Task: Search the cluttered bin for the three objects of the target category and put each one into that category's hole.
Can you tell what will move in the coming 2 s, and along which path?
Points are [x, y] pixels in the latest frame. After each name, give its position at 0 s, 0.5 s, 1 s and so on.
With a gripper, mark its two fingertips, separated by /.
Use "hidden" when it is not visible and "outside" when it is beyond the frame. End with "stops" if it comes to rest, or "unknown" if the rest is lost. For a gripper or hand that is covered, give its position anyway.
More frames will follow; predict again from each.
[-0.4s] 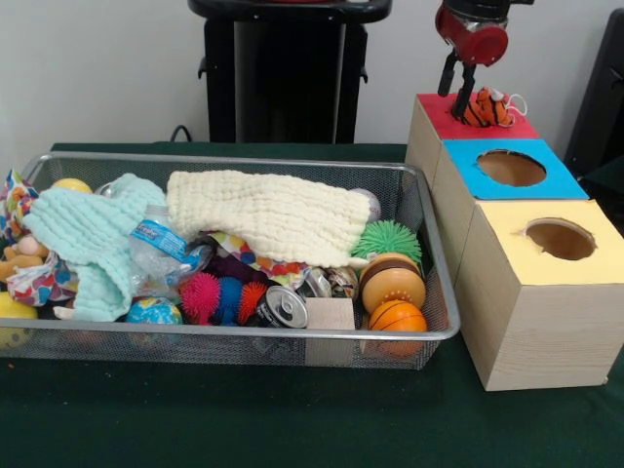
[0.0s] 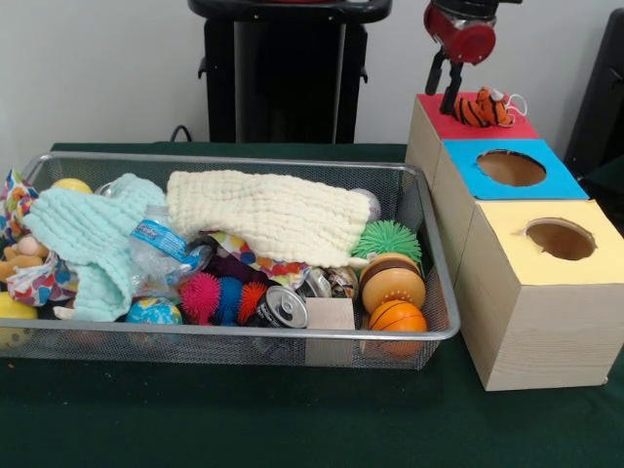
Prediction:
gripper: [441, 111]/[430, 97] [471, 120]/[459, 106] [492, 116]/[477, 103] [483, 128]/[469, 115] [475, 114]/[460, 101]

